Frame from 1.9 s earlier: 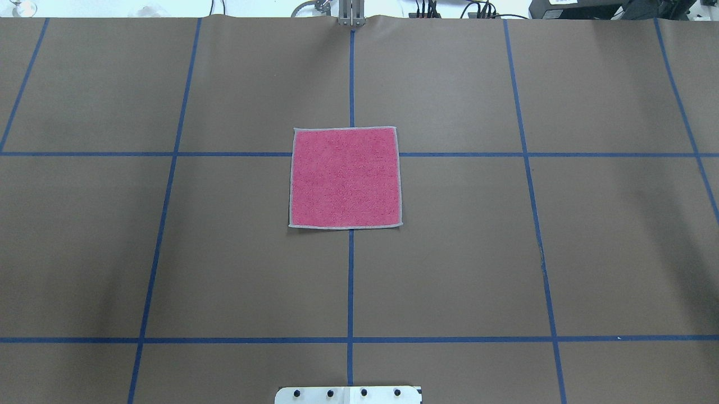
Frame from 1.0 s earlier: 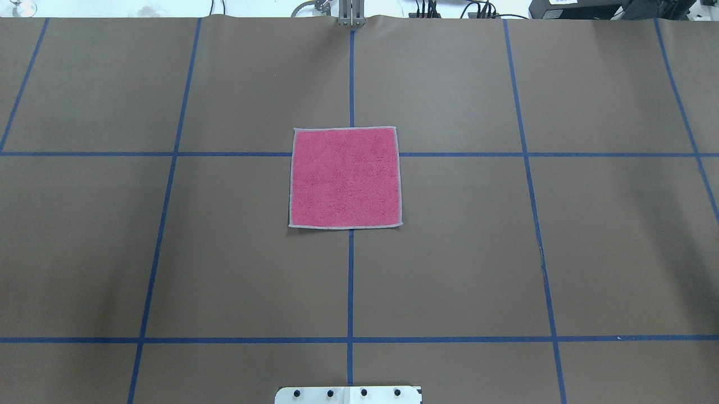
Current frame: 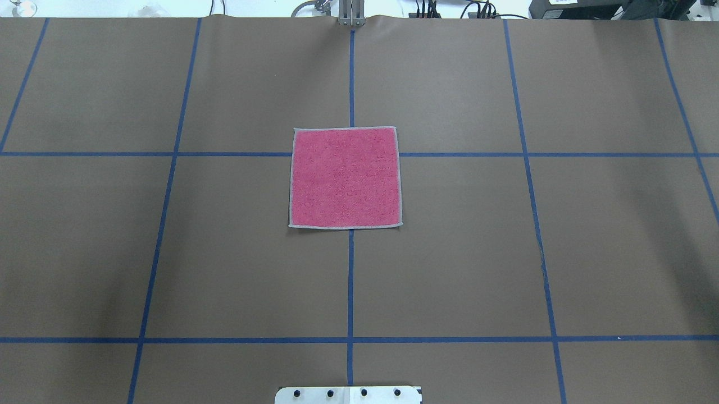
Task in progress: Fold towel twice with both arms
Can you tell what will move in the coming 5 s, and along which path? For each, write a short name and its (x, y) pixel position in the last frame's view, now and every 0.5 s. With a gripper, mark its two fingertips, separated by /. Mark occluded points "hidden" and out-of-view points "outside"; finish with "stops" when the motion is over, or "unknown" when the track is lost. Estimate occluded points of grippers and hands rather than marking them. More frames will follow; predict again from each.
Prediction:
robot's left gripper: outside outside outside outside outside outside outside/(6, 153) stops
robot's right gripper: outside outside (658, 166)/(698, 171) (539, 174)/(577, 190) (439, 206)/(476, 225) (394, 223)/(431, 243) (377, 218)/(411, 237) (378, 215)/(408, 231) (379, 215)/(405, 230) (386, 219)/(396, 225) (387, 220)/(394, 224)

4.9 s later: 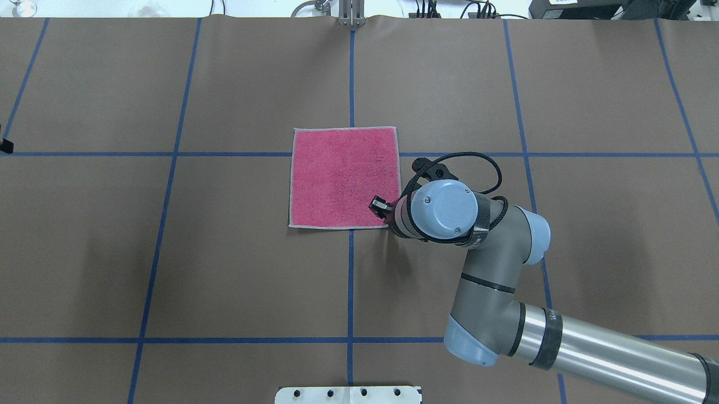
pink and gray towel: (346, 178) (346, 178) (346, 178) (346, 178) (346, 178) (346, 178) (346, 178) (353, 182) (361, 187) (366, 193) (370, 198)
robot's left gripper: outside/(9, 154) outside/(9, 154) outside/(9, 154) outside/(9, 154) outside/(9, 154) outside/(10, 153) outside/(13, 152) (22, 157)/(65, 142) (119, 171)/(161, 153) (211, 217)/(250, 193) (263, 248)/(301, 225)
robot's right gripper: (387, 220)/(394, 224) (388, 219)/(394, 223) (388, 218)/(395, 222) (390, 217)/(396, 221) (391, 218)/(396, 221) (392, 218)/(396, 221) (394, 219)/(395, 220) (405, 220)/(406, 220) (419, 227)/(420, 227) (422, 237)/(423, 237) (422, 238)/(423, 239)

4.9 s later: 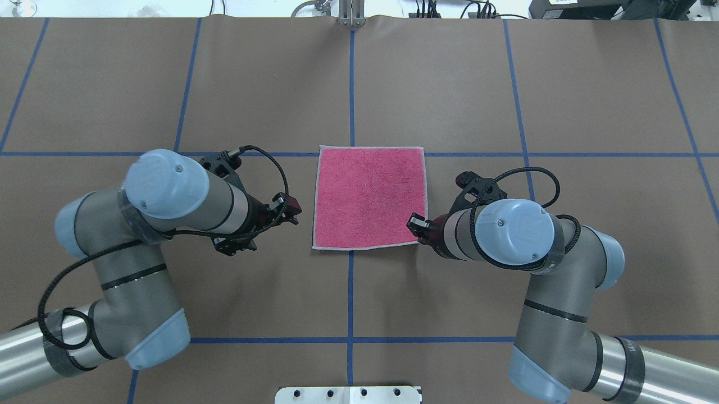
robot's left gripper: (254, 243)/(292, 220) (286, 255)/(321, 234) (297, 255)/(325, 239) (305, 255)/(330, 240) (307, 253)/(328, 241) (307, 253)/(326, 243) (308, 253)/(326, 243) (309, 252)/(324, 244) (312, 251)/(321, 246) (320, 247)/(320, 247) (321, 245)/(322, 245)

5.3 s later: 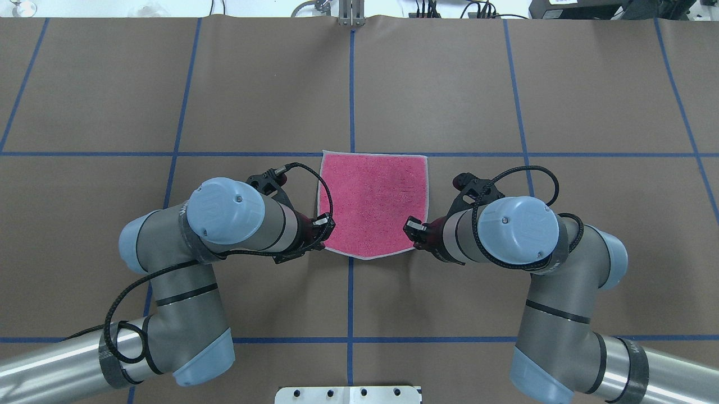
pink and gray towel: (373, 204) (369, 218) (366, 227) (366, 222) (365, 217) (365, 213) stops
robot's left gripper: (322, 246)/(322, 246) (315, 256)/(315, 256) (318, 270)/(318, 270) (318, 266)/(318, 266) (312, 235)/(312, 235) (315, 211)/(315, 211) (313, 204)/(313, 204) (315, 198)/(315, 198) (315, 195)/(315, 195) (313, 192)/(313, 191) (315, 188)/(315, 188)
robot's right gripper: (417, 245)/(418, 245) (413, 258)/(414, 258) (414, 266)/(414, 266) (412, 261)/(413, 261) (415, 227)/(416, 228) (420, 217)/(421, 218) (419, 210)/(420, 211) (419, 204)/(419, 204) stops

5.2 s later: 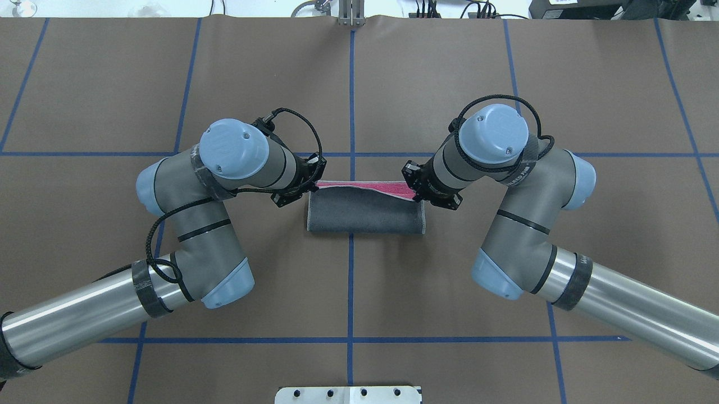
pink and gray towel: (366, 208) (366, 208) (366, 208) (366, 208) (366, 208) (366, 208) (366, 208) (366, 208) (366, 208) (368, 218) (370, 229)
robot's left gripper: (315, 188)/(315, 188) (313, 188)/(314, 187) (307, 187)/(320, 174) (303, 182)/(325, 159) (301, 176)/(324, 152) (300, 175)/(324, 151) stops
robot's right gripper: (417, 198)/(418, 198) (418, 197)/(419, 198) (409, 185)/(431, 201) (404, 173)/(436, 199) (408, 179)/(431, 214) (402, 201)/(416, 235) (402, 210)/(412, 238) (402, 214)/(410, 239) (403, 225)/(405, 232) (403, 228)/(403, 229) (395, 256)/(395, 257)

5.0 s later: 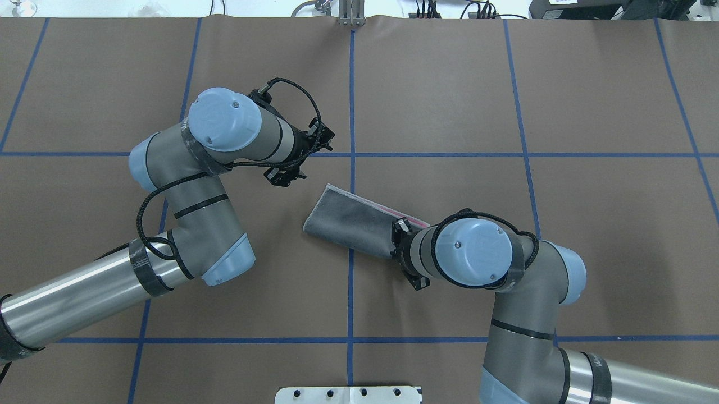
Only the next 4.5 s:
pink and gray towel: (370, 230) (362, 266) (362, 266) (362, 266) (362, 266) (362, 266) (362, 266) (363, 264) (360, 252) (346, 217)
robot's left gripper: (305, 175)/(329, 149) (310, 182)/(335, 155) (306, 217)/(332, 191) (311, 252)/(333, 231) (306, 263)/(326, 246) (306, 266)/(323, 252) (313, 260)/(316, 258) (319, 248)/(319, 247) (318, 204)/(318, 204) (325, 167)/(325, 167)
robot's right gripper: (394, 259)/(394, 260) (379, 296)/(380, 299) (389, 246)/(406, 283) (400, 208)/(421, 249) (399, 202)/(419, 243) stops

